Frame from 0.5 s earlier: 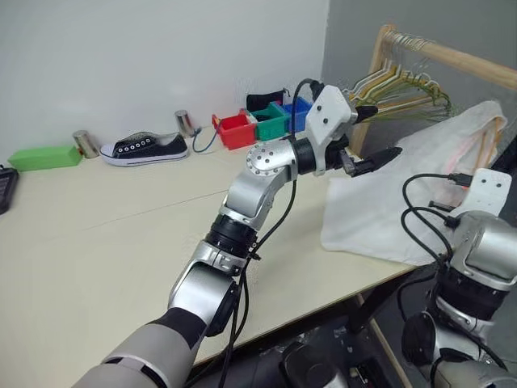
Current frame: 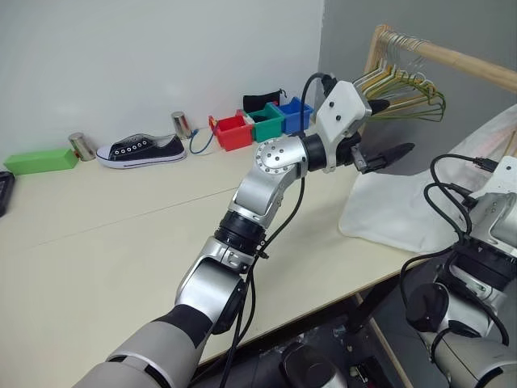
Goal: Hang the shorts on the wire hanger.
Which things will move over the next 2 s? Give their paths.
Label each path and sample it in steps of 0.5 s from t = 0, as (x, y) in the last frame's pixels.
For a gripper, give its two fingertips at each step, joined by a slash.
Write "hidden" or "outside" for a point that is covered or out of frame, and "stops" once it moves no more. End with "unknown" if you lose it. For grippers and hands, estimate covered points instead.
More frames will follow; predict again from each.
white shorts: (443, 198) (444, 194) (435, 200) (433, 209) (440, 214)
red wire hanger: (499, 172) (501, 162) (499, 174) (503, 204) (507, 225)
left gripper: (389, 103)/(414, 145) (389, 103)/(414, 145) (377, 108)/(402, 148) (305, 136)/(335, 163) (221, 164)/(256, 176)
right gripper: (501, 173)/(511, 175) (511, 170)/(515, 173) (475, 169)/(508, 172) (398, 175)/(454, 175) (327, 177)/(383, 173)

